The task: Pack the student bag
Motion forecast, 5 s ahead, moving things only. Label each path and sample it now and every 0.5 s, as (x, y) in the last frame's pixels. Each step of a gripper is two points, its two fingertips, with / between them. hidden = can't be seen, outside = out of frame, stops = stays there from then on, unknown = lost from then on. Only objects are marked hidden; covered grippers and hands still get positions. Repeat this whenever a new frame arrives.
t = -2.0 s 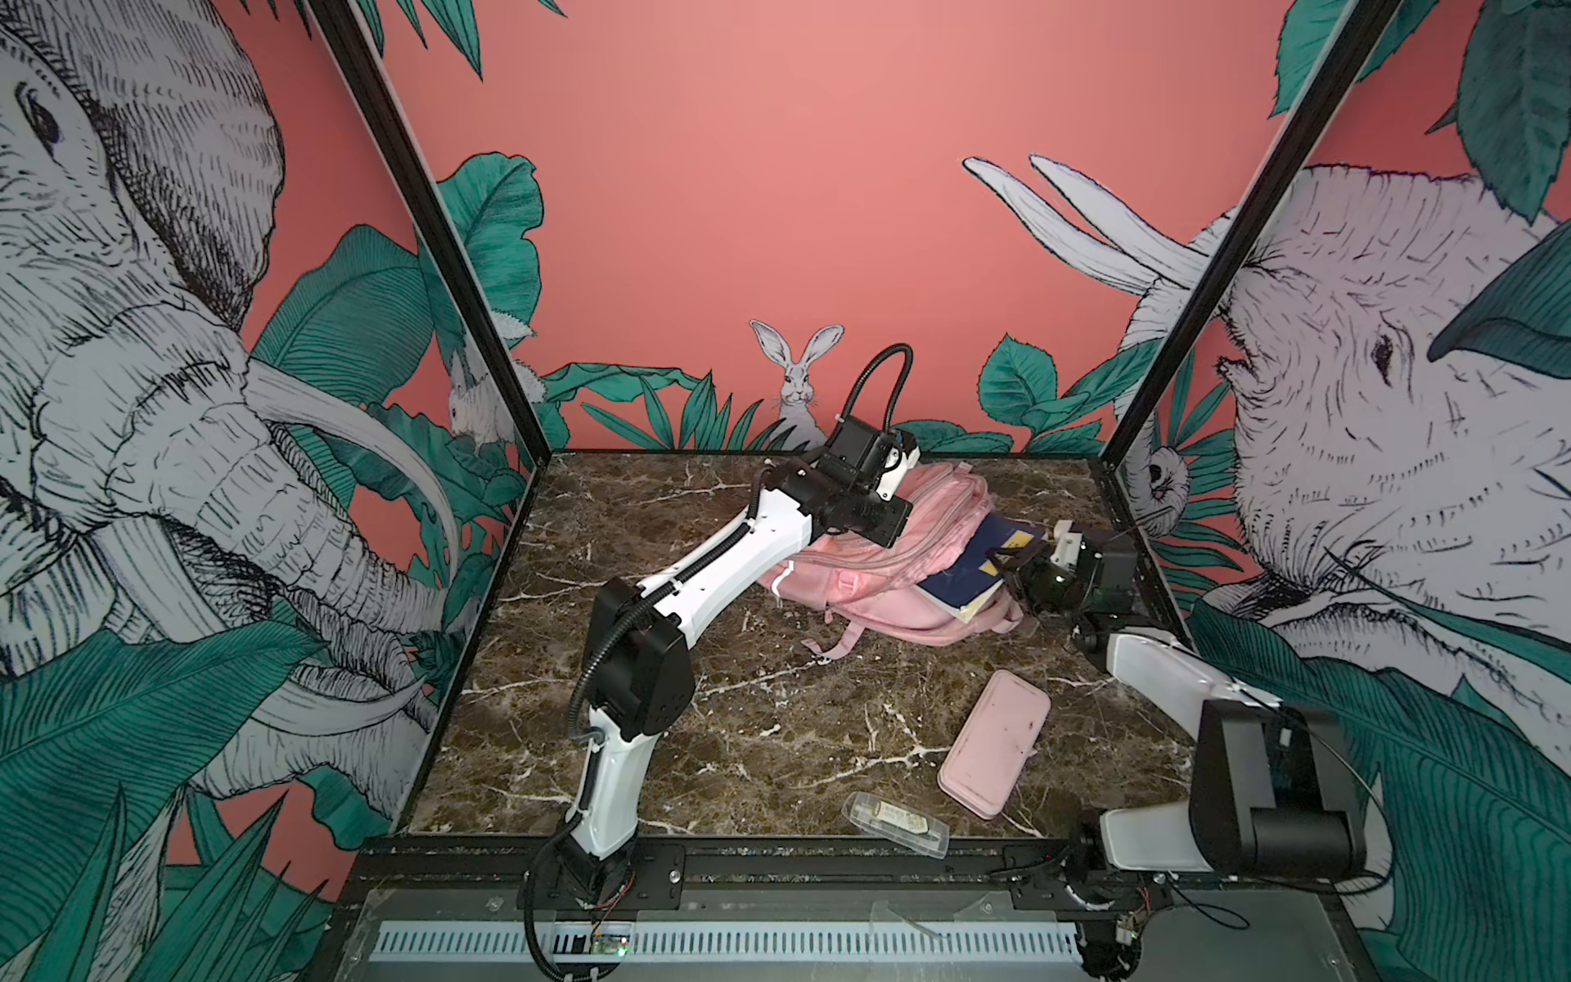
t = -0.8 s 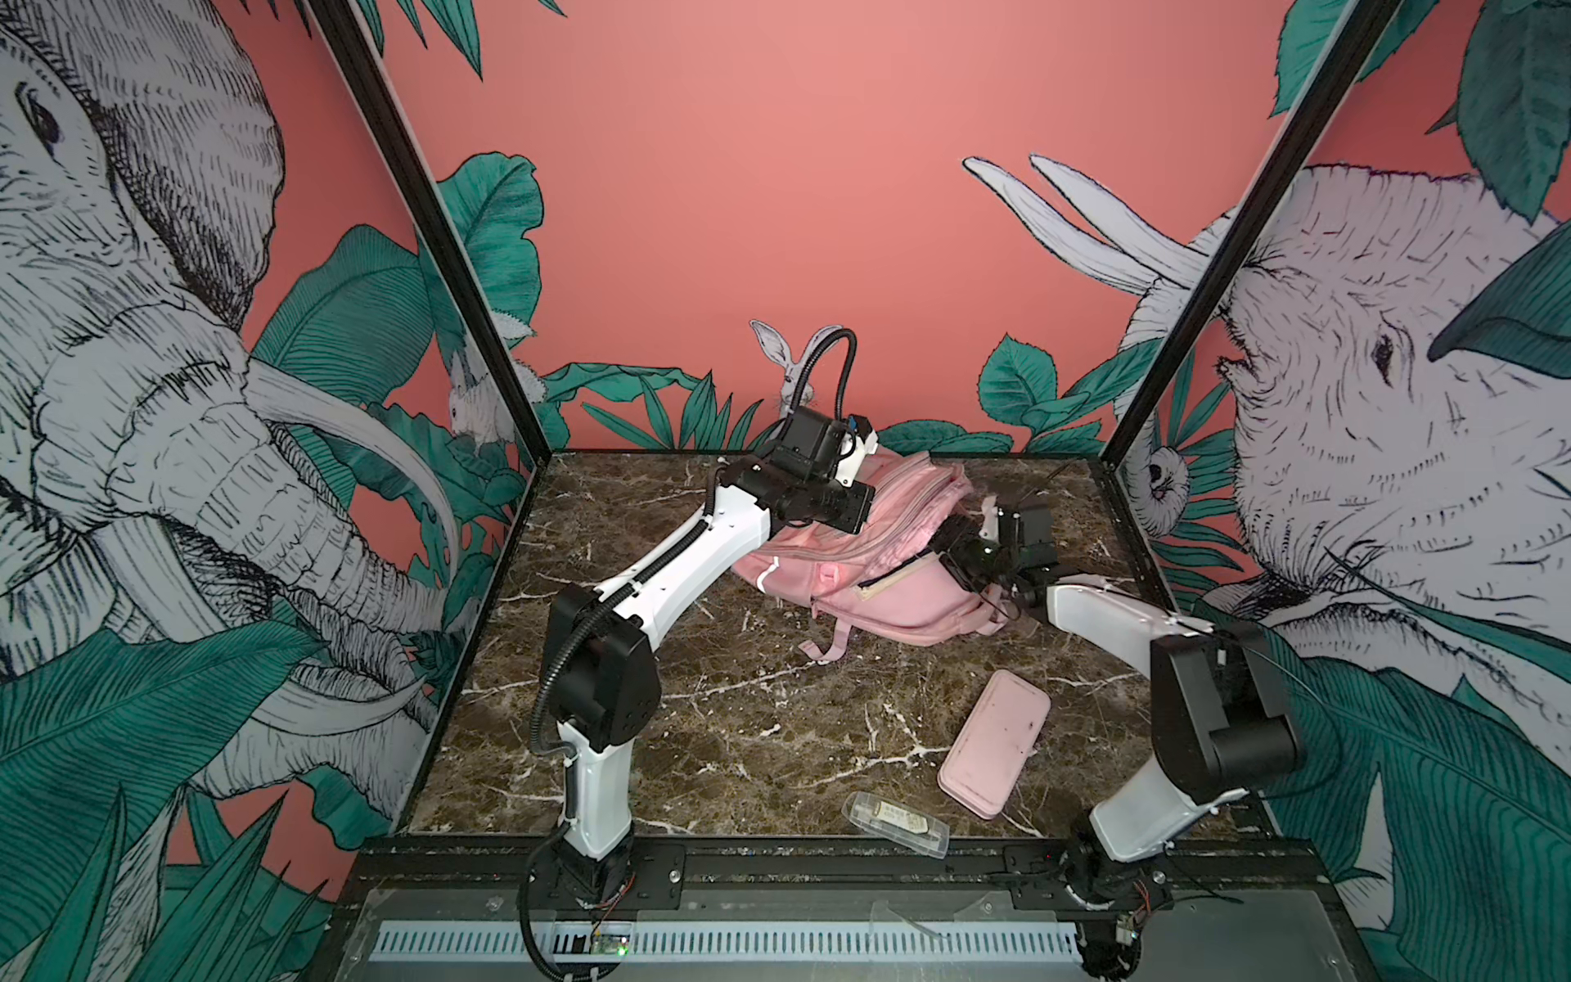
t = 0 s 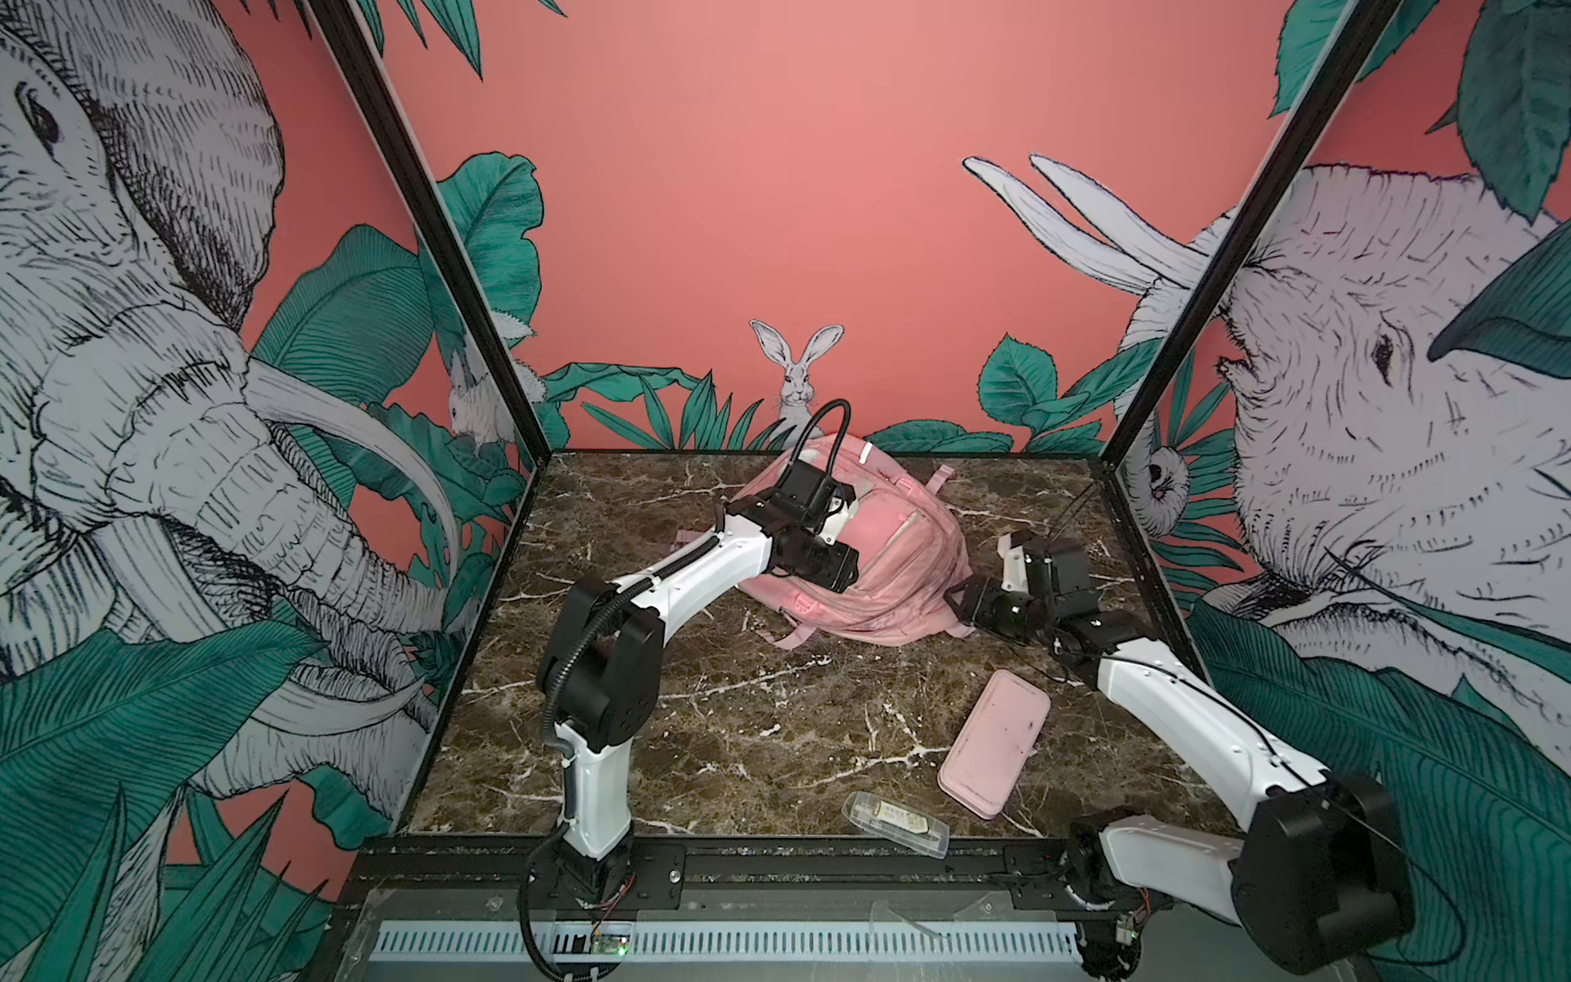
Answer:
robot's left gripper: (829, 565)/(859, 576) (754, 580)/(788, 585) (713, 586)/(747, 572) (742, 573)/(747, 570) (761, 606)/(770, 600) stops
robot's right gripper: (944, 595)/(967, 607) (881, 610)/(902, 614) (823, 619)/(842, 620) (848, 622)/(864, 624) (873, 603)/(891, 603) (811, 642)/(834, 637) (799, 634)/(822, 630) (800, 644)/(820, 640) stops

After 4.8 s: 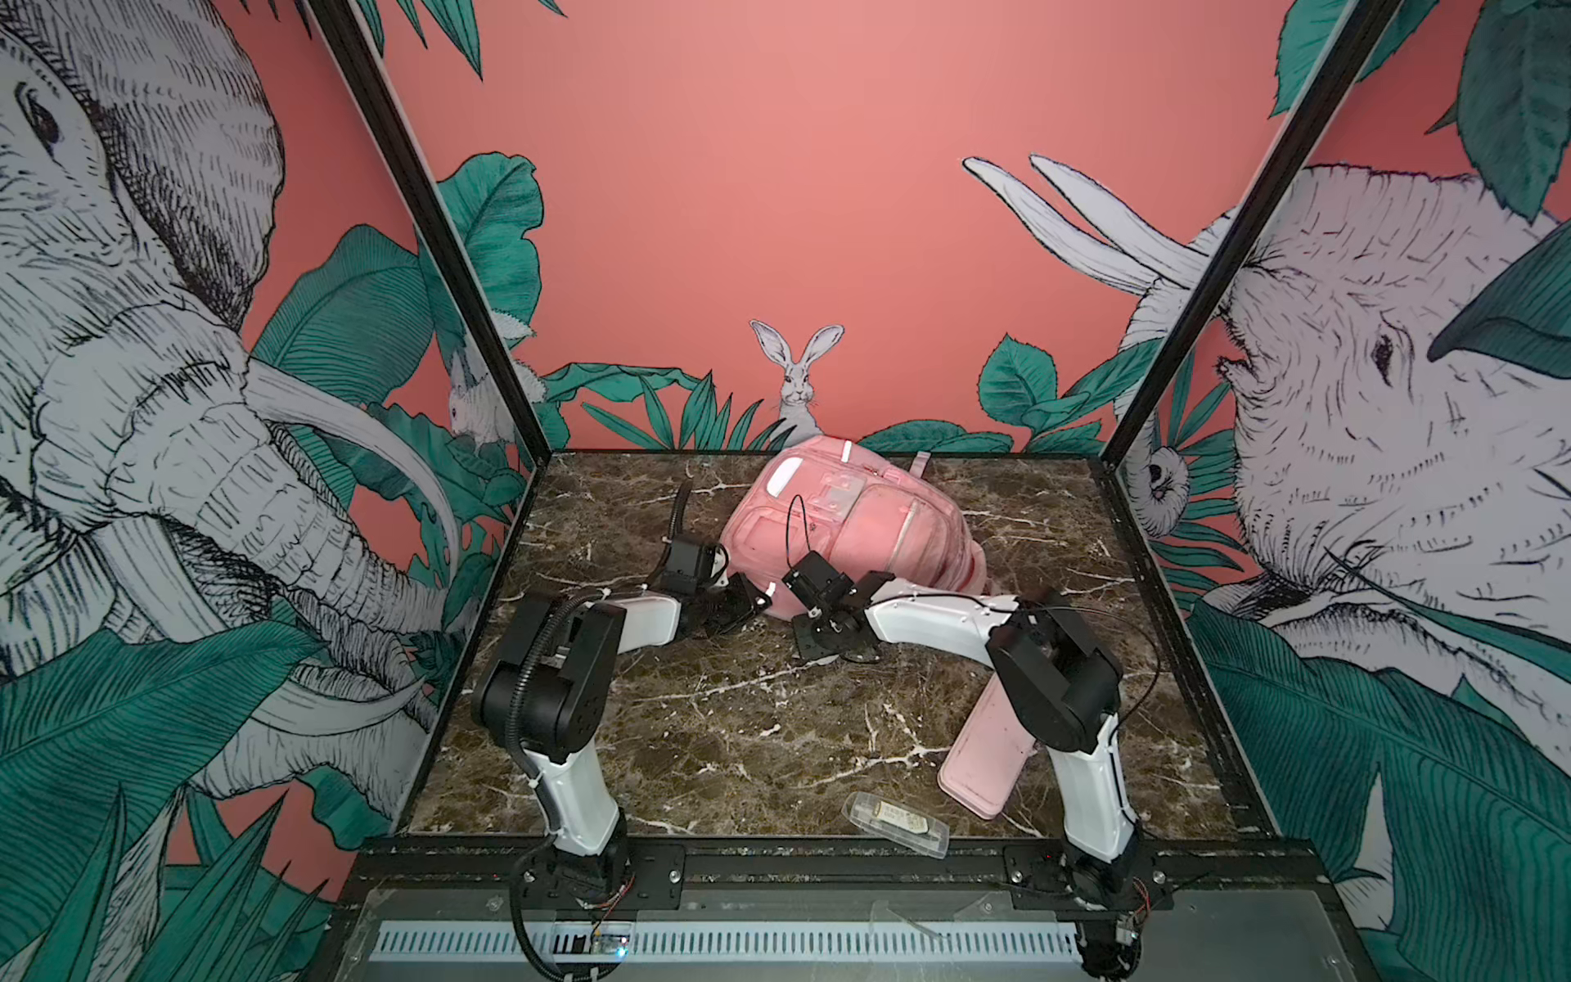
pink backpack: (847, 528) (847, 530) (839, 538) (827, 546) (822, 549) (822, 553) (826, 556) (826, 557) (812, 560) stops
robot's left gripper: (762, 609)/(771, 601) (761, 609)/(770, 601) (743, 598)/(744, 598) (720, 586)/(721, 586) (712, 573)/(721, 564) (719, 611)/(751, 592) (759, 646)/(791, 629) (783, 637)/(784, 636) (758, 627)/(758, 626) (733, 615)/(734, 615) (716, 590)/(737, 576)
robot's right gripper: (811, 643)/(815, 642) (814, 645)/(816, 645) (821, 652)/(823, 651) (866, 670)/(868, 669) (865, 669)/(867, 669) (842, 681)/(844, 680) (834, 689)/(837, 688) (831, 685)/(833, 684) (858, 670)/(860, 670) (890, 667)/(892, 667) (843, 691)/(845, 689)

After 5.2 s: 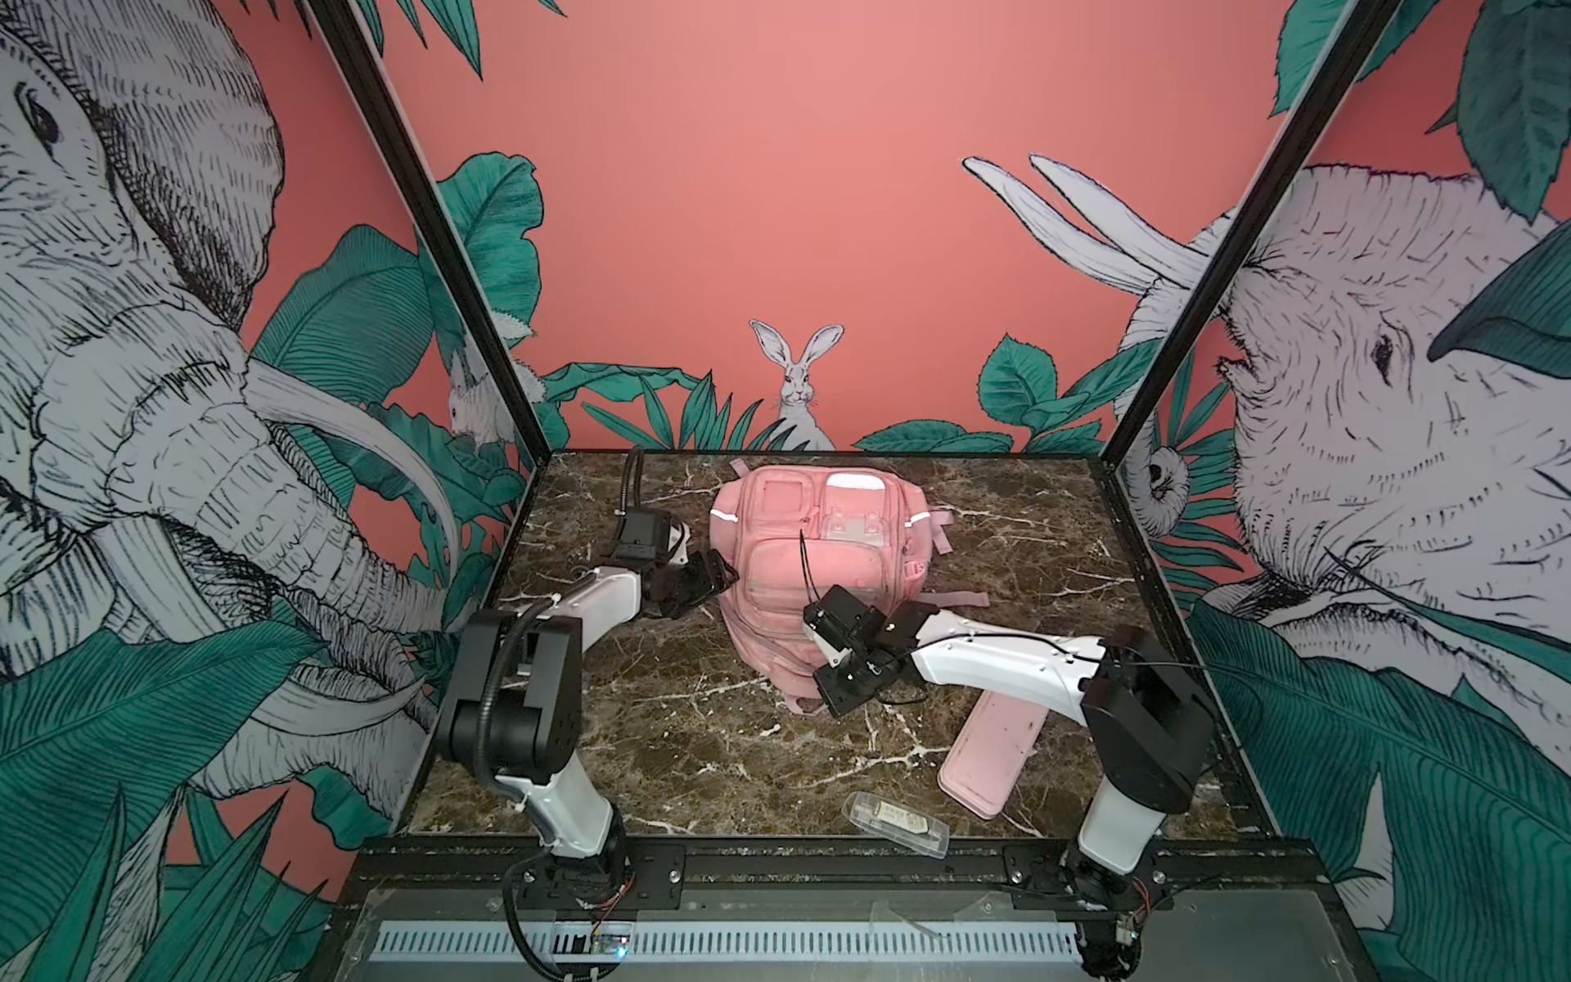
robot's left gripper: (708, 596)/(739, 576) (706, 630)/(745, 609) (742, 660)/(774, 643) (747, 643)/(748, 643) (723, 625)/(724, 625) (706, 620)/(738, 601) (735, 676)/(771, 655) (752, 666)/(779, 648) (754, 646)/(755, 645) (738, 641)/(740, 640) (736, 641)/(738, 640)
robot's right gripper: (831, 696)/(833, 695) (828, 694)/(830, 693) (824, 693)/(826, 692) (828, 688)/(830, 687) (901, 659)/(903, 658) (909, 650)/(911, 650) (851, 675)/(853, 674) (835, 677)/(836, 675) (847, 670)/(849, 669) (911, 644)/(913, 644) (932, 628)/(934, 628)

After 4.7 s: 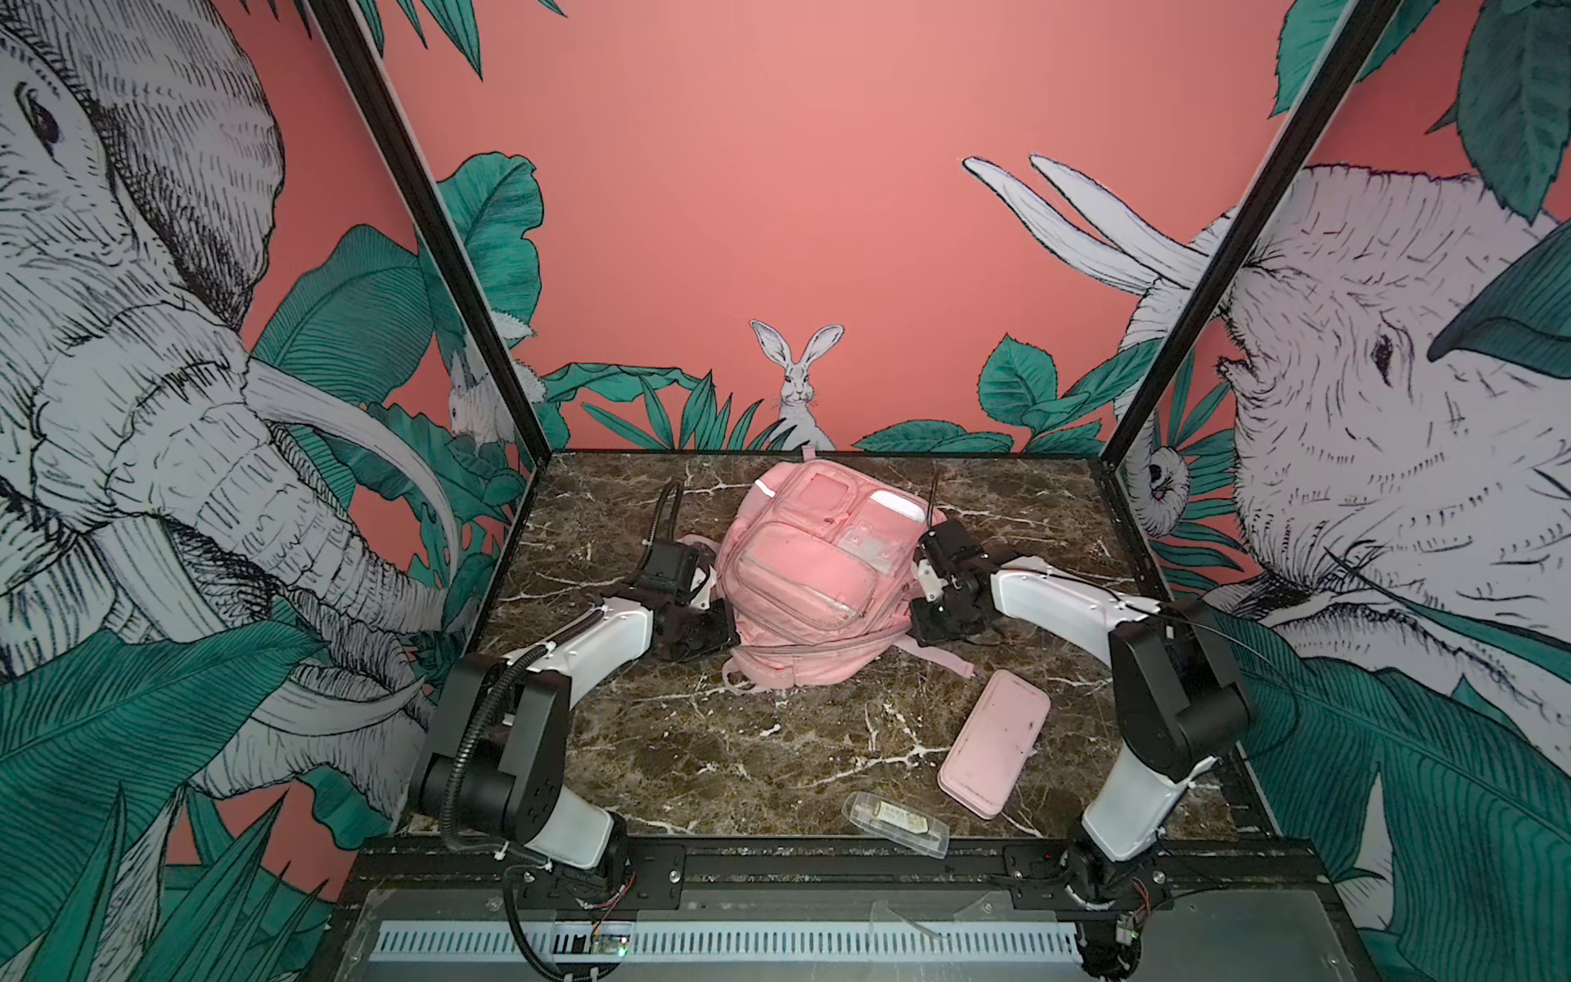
robot's left gripper: (736, 641)/(737, 641) (739, 641)/(741, 641) (741, 640)/(743, 639) (731, 631)/(732, 631) (712, 621)/(724, 618) (701, 607)/(721, 600) (705, 574)/(724, 566) (709, 567)/(728, 559) stops
robot's right gripper: (925, 636)/(927, 635) (934, 622)/(936, 622) (932, 610)/(943, 609) (944, 595)/(968, 595) (884, 563)/(911, 562) (879, 583)/(906, 580) (870, 610)/(894, 606) (881, 608)/(905, 601) (885, 614)/(898, 610) (892, 617)/(897, 615) (899, 625)/(904, 623)

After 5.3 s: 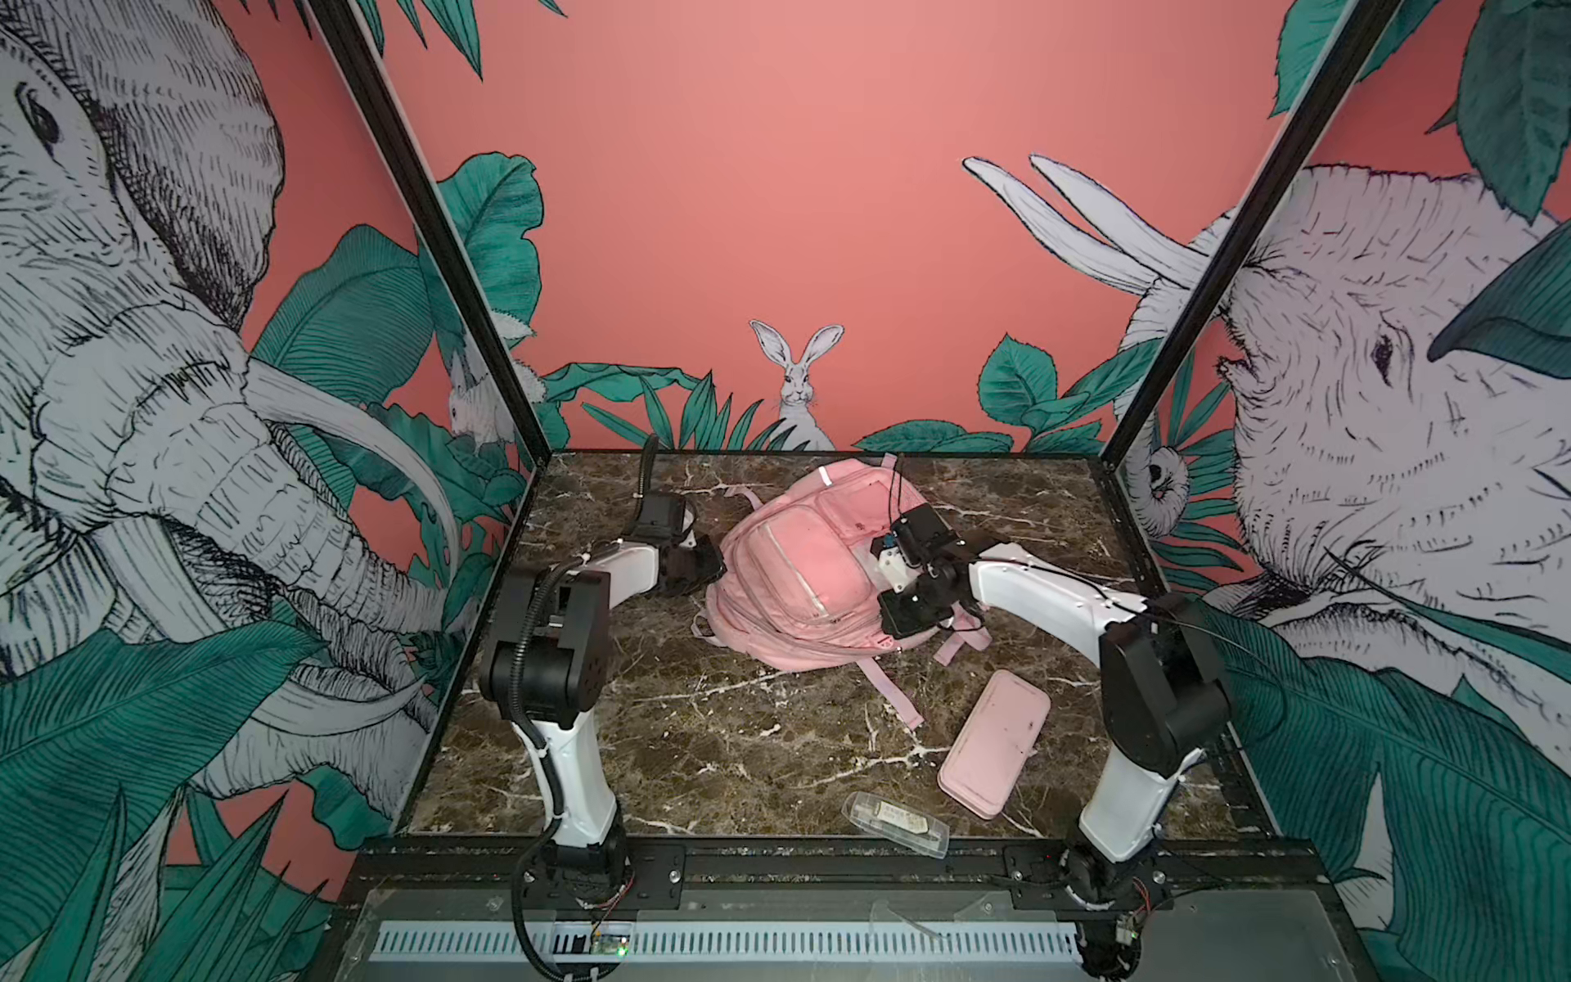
pink backpack: (822, 565) (840, 570) (852, 579) (860, 571) (870, 567) (881, 563) (886, 563) (889, 565) (891, 565) (887, 563) (847, 554)
robot's left gripper: (723, 571)/(730, 567) (729, 574)/(735, 570) (739, 591)/(745, 588) (783, 625)/(793, 620) (805, 634)/(817, 629) (803, 636)/(826, 628) (780, 541)/(812, 535) (815, 554)/(834, 550) (830, 552)/(831, 551) (824, 551)/(825, 551) (785, 577)/(786, 576)
robot's right gripper: (882, 630)/(888, 628) (825, 654)/(827, 653) (841, 661)/(843, 661) (892, 611)/(894, 610) (871, 631)/(873, 631) (856, 622)/(857, 622) (879, 628)/(881, 628) (901, 626)/(903, 626) (893, 632)/(895, 632) (842, 627)/(844, 627) (865, 609)/(866, 609)

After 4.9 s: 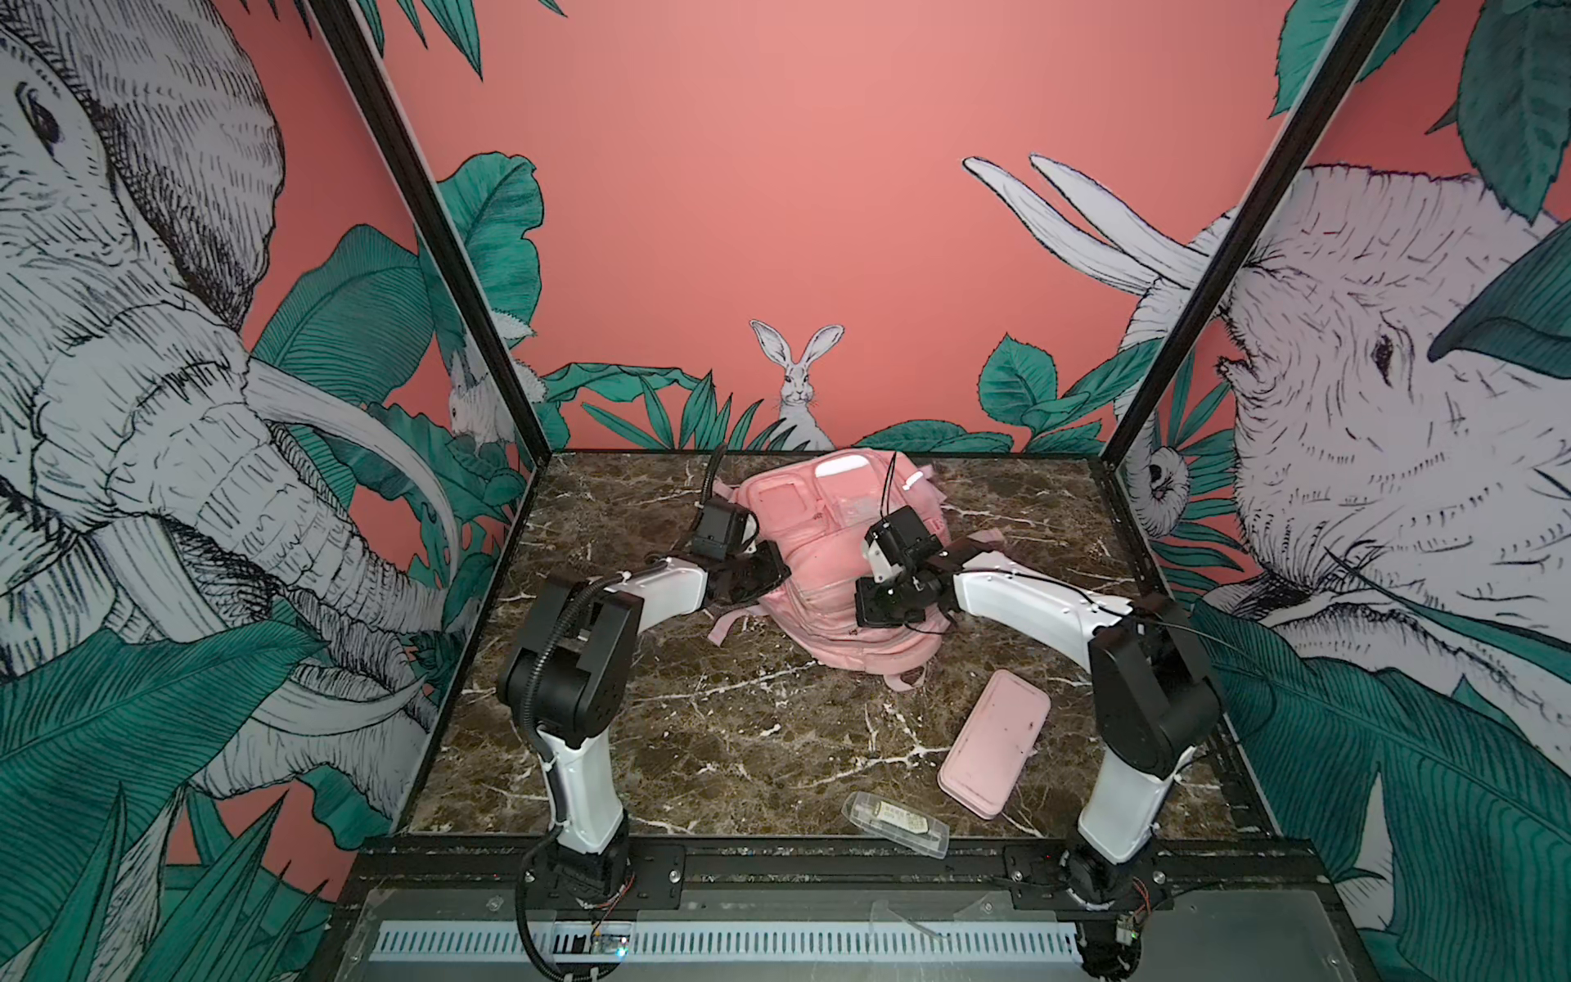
robot's left gripper: (788, 572)/(789, 571) (819, 603)/(837, 594) (830, 601)/(847, 591) (813, 600)/(840, 589) (759, 580)/(789, 570) (774, 582)/(800, 572) (777, 588)/(801, 577) (767, 586)/(792, 575) (763, 585)/(790, 575) (798, 545)/(833, 543) (874, 587)/(910, 600)
robot's right gripper: (859, 615)/(861, 615) (900, 613)/(902, 613) (866, 628)/(868, 628) (855, 622)/(857, 622) (884, 613)/(886, 613) (886, 619)/(887, 619) (830, 593)/(832, 593) (809, 589)/(811, 589) (841, 608)/(859, 608) (927, 625)/(957, 630) (967, 660)/(1004, 673)

